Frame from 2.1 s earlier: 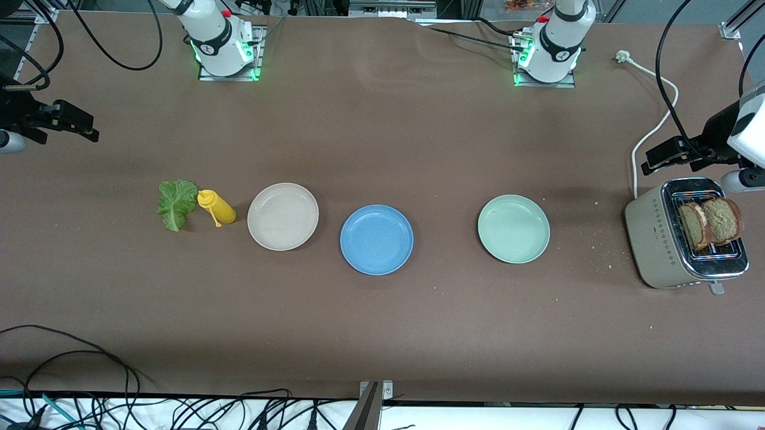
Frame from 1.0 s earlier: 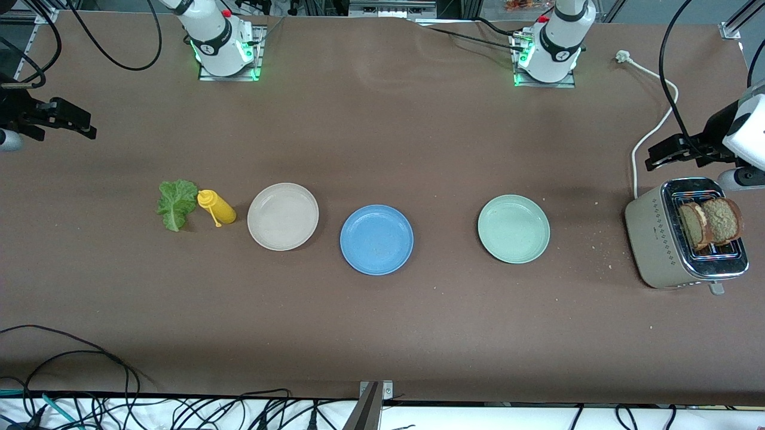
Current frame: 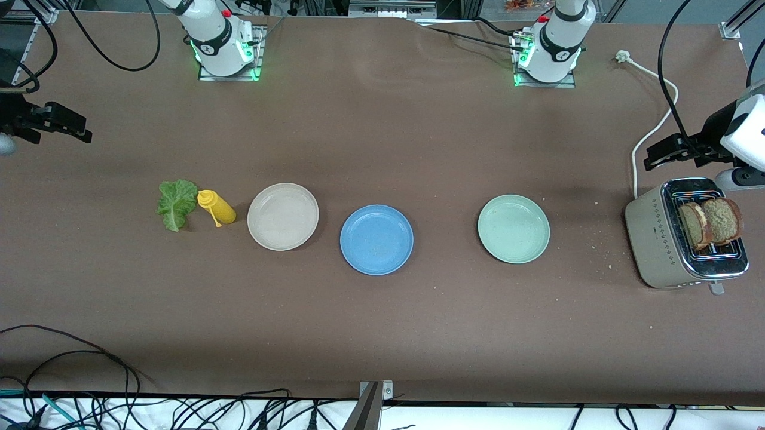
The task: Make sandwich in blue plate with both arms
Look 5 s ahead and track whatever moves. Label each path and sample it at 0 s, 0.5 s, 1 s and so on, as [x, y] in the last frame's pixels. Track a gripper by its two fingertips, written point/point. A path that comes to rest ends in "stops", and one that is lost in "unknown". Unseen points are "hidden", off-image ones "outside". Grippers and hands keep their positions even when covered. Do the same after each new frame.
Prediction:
robot's left gripper: [647, 165]/[694, 162] [647, 165]/[693, 162] [647, 165]/[693, 162] [646, 163]/[692, 160] [645, 162]/[692, 159] [645, 162]/[692, 159] [657, 162]/[703, 159] [700, 176]/[742, 172] [698, 209]/[739, 204] [690, 217]/[726, 212] [683, 218]/[715, 214]
robot's right gripper: [41, 139]/[88, 138] [40, 137]/[88, 140] [58, 141]/[105, 144] [61, 143]/[107, 145] stops

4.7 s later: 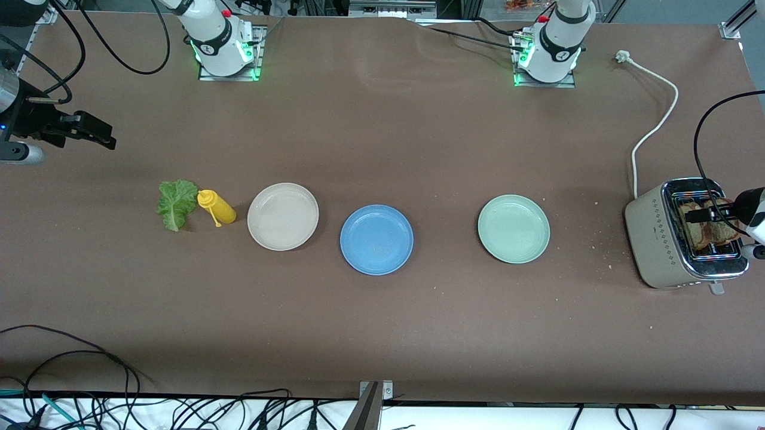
bread slice: [691, 226] [691, 226] [692, 226] [710, 225] [736, 191] [641, 193] [543, 197] [453, 203] [398, 221] [374, 233] [371, 237]
robot's left gripper: [688, 217]/[722, 212] [680, 219]/[708, 215] [692, 218]/[697, 217] [714, 213]/[719, 213] [748, 173]/[753, 173] [649, 166]/[653, 165] [535, 173]/[538, 171] [455, 187]/[457, 185] [387, 200]/[390, 198] [373, 217]/[375, 216] [367, 224]/[369, 223]

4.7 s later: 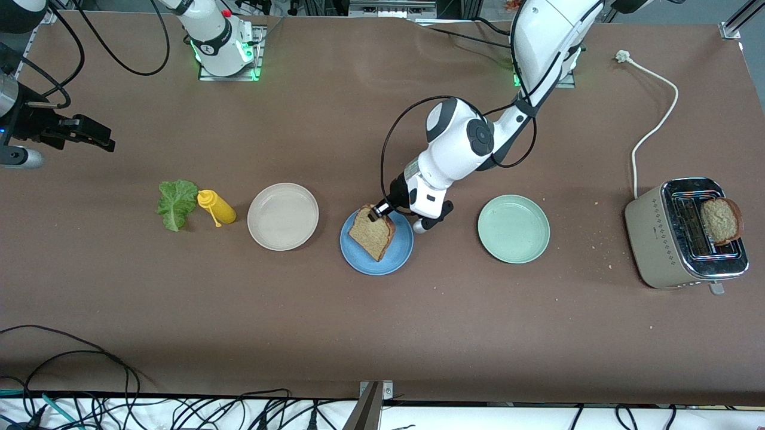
robot's left gripper: [369, 218]/[371, 216] [367, 229]/[369, 227] [364, 231]/[367, 229] [363, 234]/[370, 228] [365, 234]/[385, 218] [374, 219]/[397, 203] [429, 223]/[456, 204] [522, 222]/[554, 202] [600, 188]/[641, 176] [630, 174]/[670, 167] [641, 173]/[681, 166]
robot's right gripper: [64, 145]/[111, 147] [65, 145]/[111, 147] [65, 145]/[111, 147] [66, 145]/[112, 147] [68, 145]/[114, 147] [68, 145]/[114, 147] [69, 148]/[114, 150] [90, 171]/[131, 174] [122, 206]/[159, 208] [145, 215]/[178, 215] [159, 213]/[182, 212]

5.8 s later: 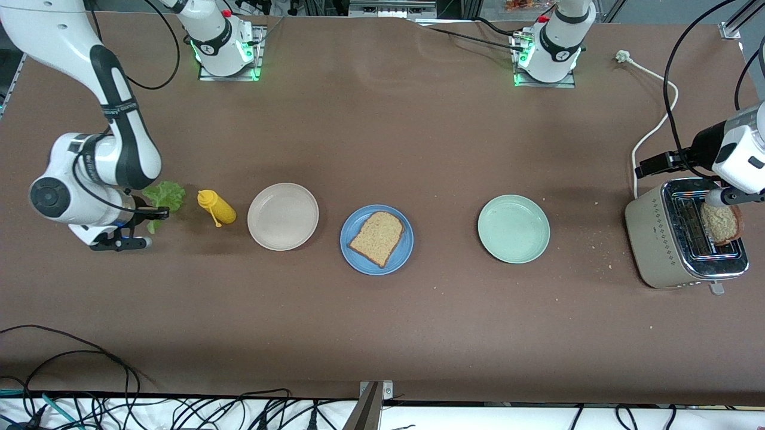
green lettuce leaf: [163, 204] [194, 191] [225, 177] [263, 174] [322, 200] [367, 220] [370, 225] [365, 235] stops
robot's left gripper: [638, 173]/[678, 166] [636, 173]/[676, 166] [633, 172]/[673, 166] [633, 172]/[673, 166] [632, 172]/[672, 166] [632, 172]/[672, 166] [632, 172]/[672, 166] [632, 171]/[672, 166] [633, 171]/[673, 166] [653, 173]/[695, 165] [651, 172]/[693, 164]
robot's right gripper: [157, 216]/[161, 216] [141, 203]/[144, 203] [185, 191]/[188, 191] [257, 190]/[260, 191] [332, 219]/[334, 220] [359, 230]/[361, 231] [362, 234]/[365, 236] [345, 238]/[367, 249] [324, 223]/[355, 237] [232, 205]/[269, 213] [147, 191]/[189, 191]

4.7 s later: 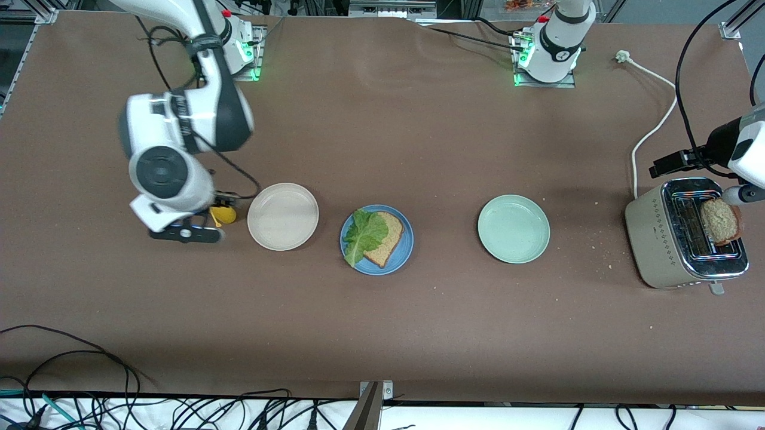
yellow mustard bottle: [216, 207] [216, 207] [216, 207] [216, 207] [217, 207] [220, 208] [221, 210] [222, 222] [222, 234] [245, 235] [277, 230]
robot's right gripper: [186, 199]/[227, 204] [132, 191]/[169, 183] [147, 208]/[169, 187] [172, 225]/[184, 195] [188, 227]/[195, 196] [216, 230]/[222, 199] [222, 227]/[226, 201] [229, 221]/[231, 209] [225, 235]/[227, 223] [249, 237]/[251, 224] [271, 232]/[274, 219]

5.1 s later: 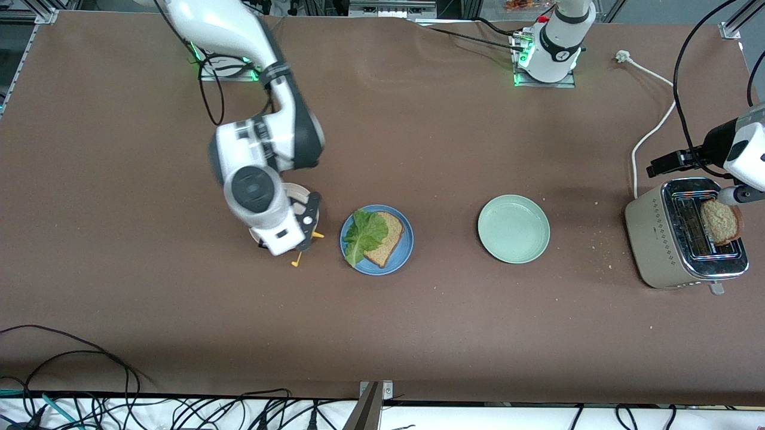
bread slice: [717, 222] [717, 222] [717, 222] [717, 222] [717, 222] [717, 222] [717, 222] [717, 222] [716, 222] [723, 207] [733, 190]
yellow mustard bottle: [285, 229] [318, 212] [318, 212] [301, 219] [264, 222] [227, 215] [215, 214] stops
robot's left gripper: [650, 172]/[691, 164] [650, 172]/[692, 164] [650, 172]/[692, 164] [659, 172]/[701, 163] [712, 182]/[759, 171] [750, 192]/outside [730, 210]/outside [720, 219]/[751, 215] [721, 219]/[735, 217] [732, 212]/[736, 212] [763, 163]/outside
robot's right gripper: [274, 231]/[278, 218] [313, 216]/[314, 206] [314, 217]/[314, 208] [292, 223]/[294, 213] [261, 226]/[262, 215] [230, 218]/[227, 207] [219, 218]/[216, 208] [221, 219]/[218, 210] [222, 219]/[219, 209] [214, 229]/[204, 200] [179, 228]/[172, 197]

